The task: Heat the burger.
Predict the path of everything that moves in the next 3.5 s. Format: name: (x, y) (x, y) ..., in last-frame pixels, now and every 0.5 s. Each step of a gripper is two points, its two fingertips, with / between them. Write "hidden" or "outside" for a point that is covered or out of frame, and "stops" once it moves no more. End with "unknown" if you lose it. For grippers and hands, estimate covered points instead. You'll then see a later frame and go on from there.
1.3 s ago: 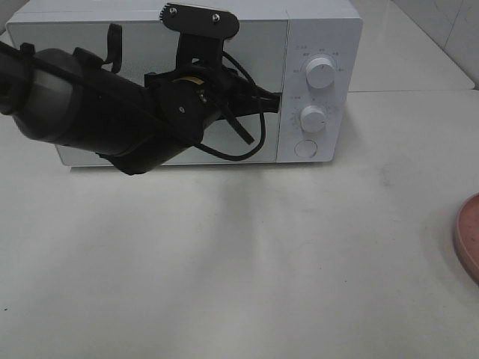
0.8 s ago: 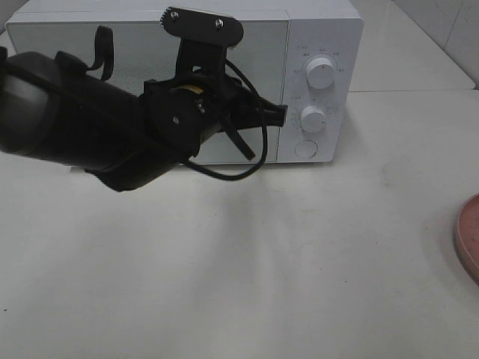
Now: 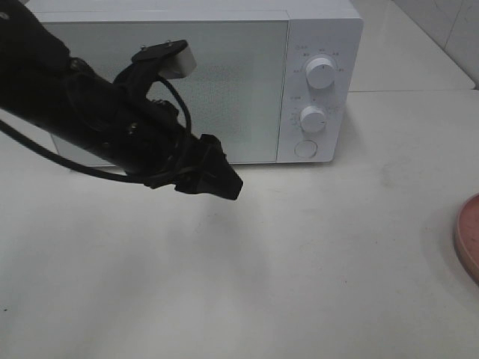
black robot gripper: (236, 197)/(241, 185) (131, 209)/(141, 195) outside outside outside outside outside outside

